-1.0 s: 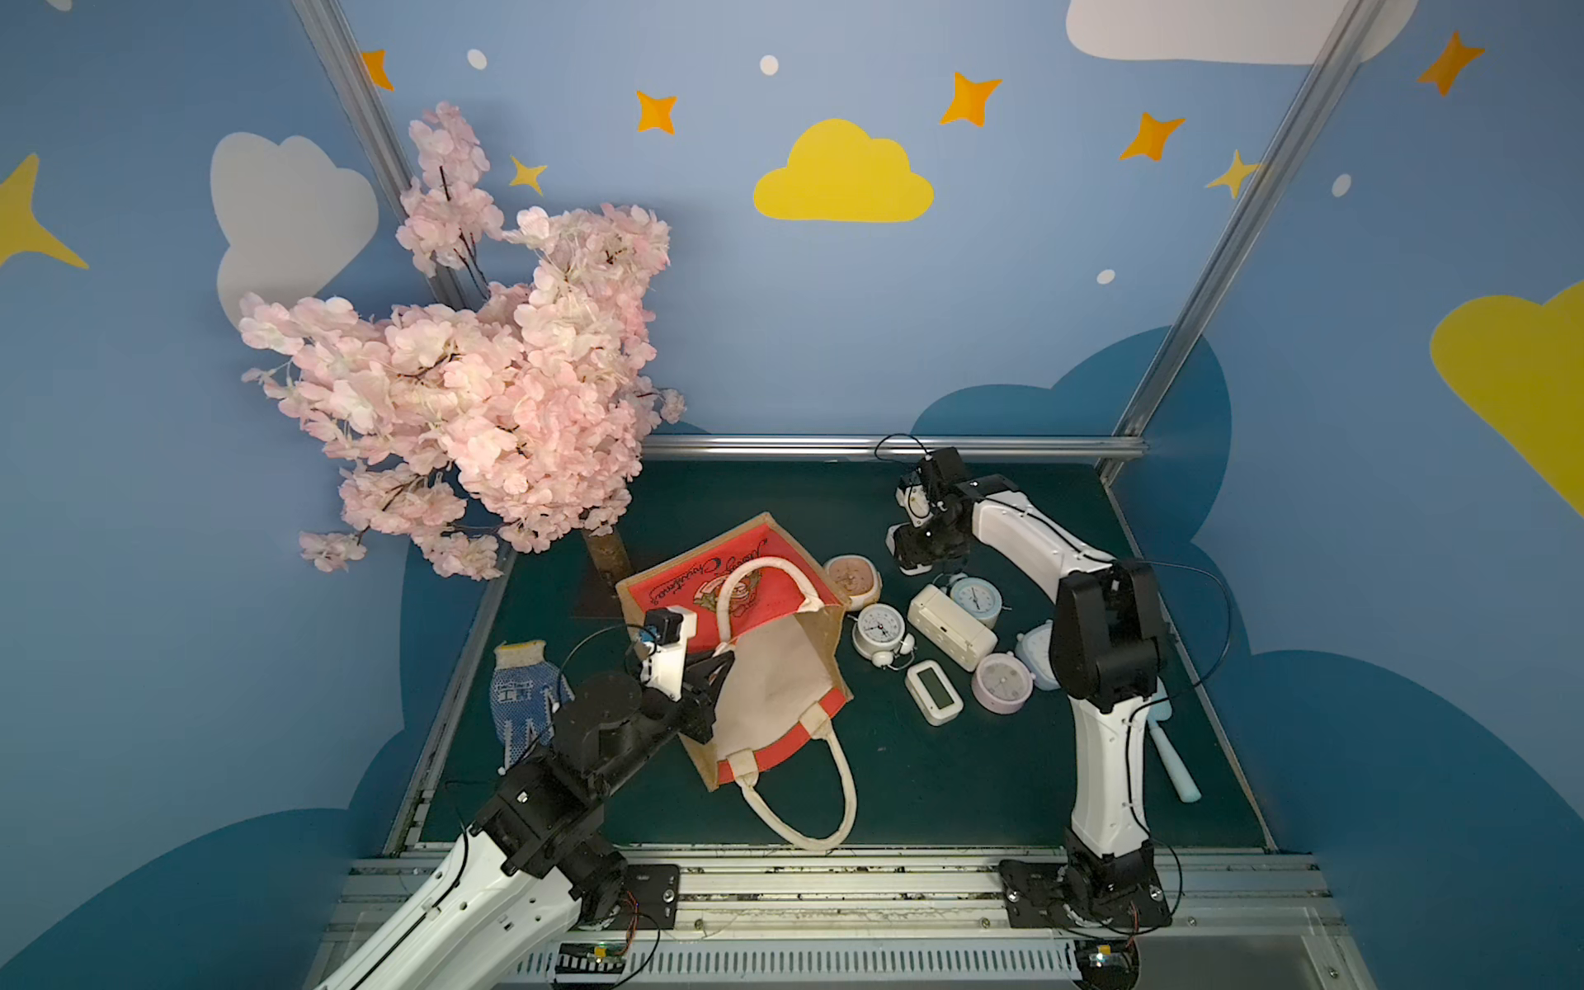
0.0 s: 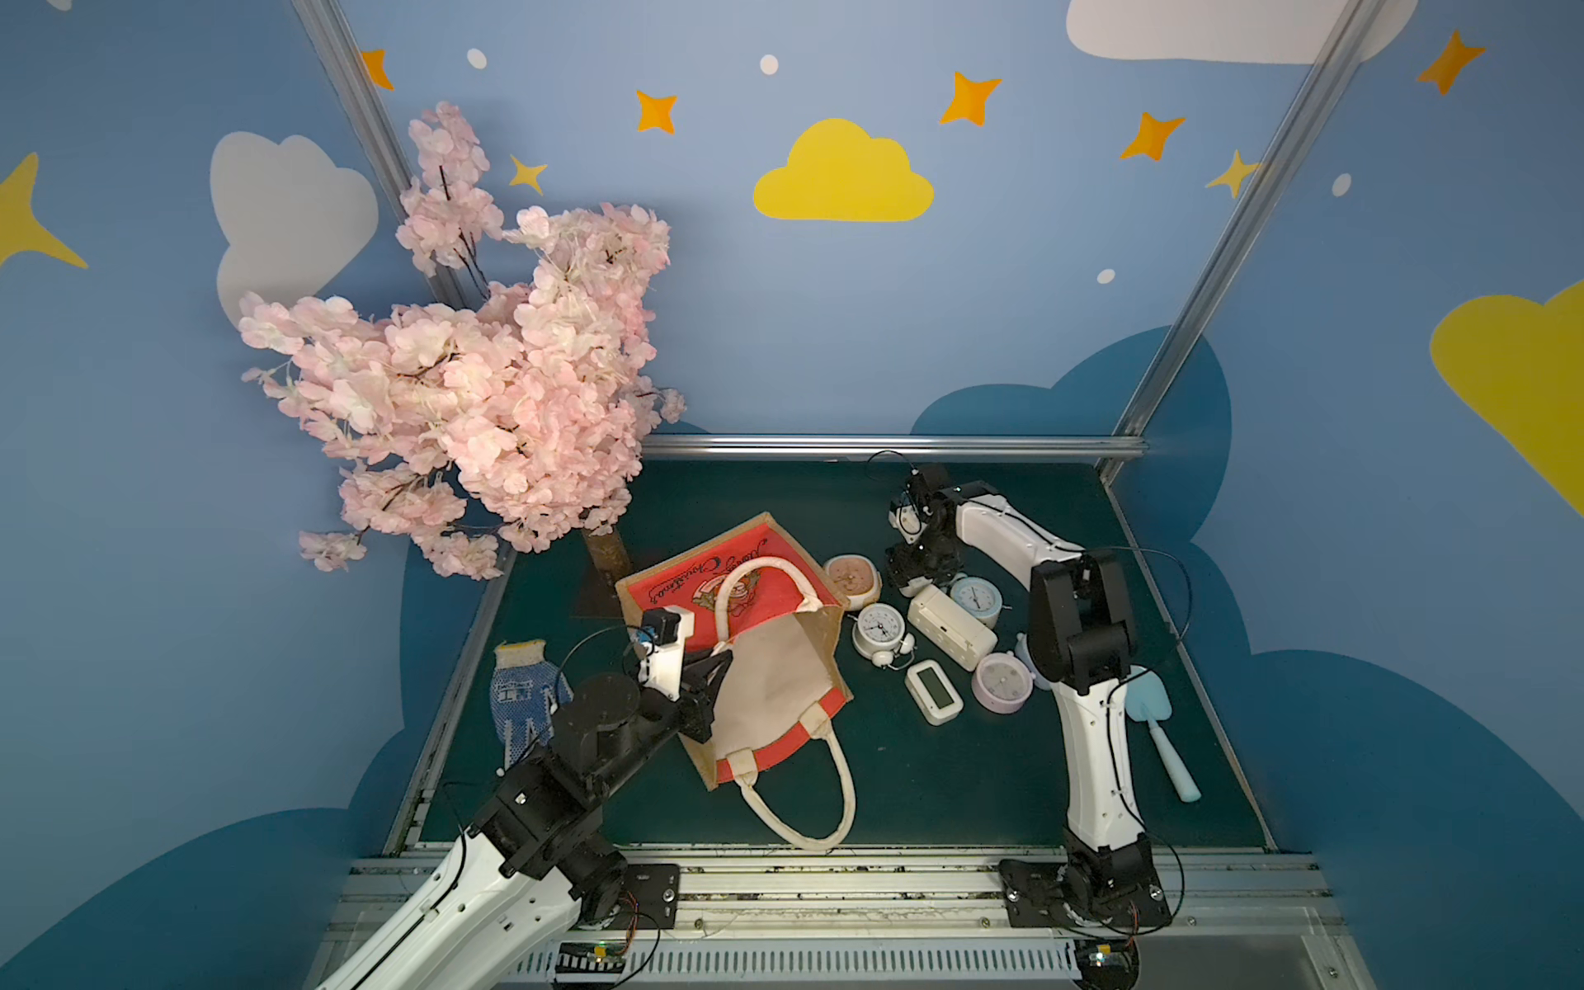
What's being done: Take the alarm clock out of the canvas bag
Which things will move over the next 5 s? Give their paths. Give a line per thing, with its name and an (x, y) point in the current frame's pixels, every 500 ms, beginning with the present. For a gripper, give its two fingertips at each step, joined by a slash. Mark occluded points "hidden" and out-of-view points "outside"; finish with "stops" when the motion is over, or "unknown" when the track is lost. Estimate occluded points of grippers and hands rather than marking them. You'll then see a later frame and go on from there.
red canvas tote bag: (747, 651) (751, 640) (749, 639) (747, 621) (749, 607) stops
robot's left gripper: (722, 652)/(731, 656) (728, 640)/(737, 644) (721, 646)/(731, 651) (731, 642)/(744, 647) (742, 622)/(755, 626) (726, 625)/(768, 638) (702, 630)/(763, 650) (715, 629)/(774, 660) (654, 596)/(723, 610) (588, 606)/(655, 605) (593, 602)/(654, 599)
robot's right gripper: (890, 582)/(927, 572) (909, 560)/(951, 549) (939, 563)/(986, 550) (996, 593)/(1049, 589) (1027, 599)/(1080, 604) (1018, 601)/(1069, 606) stops

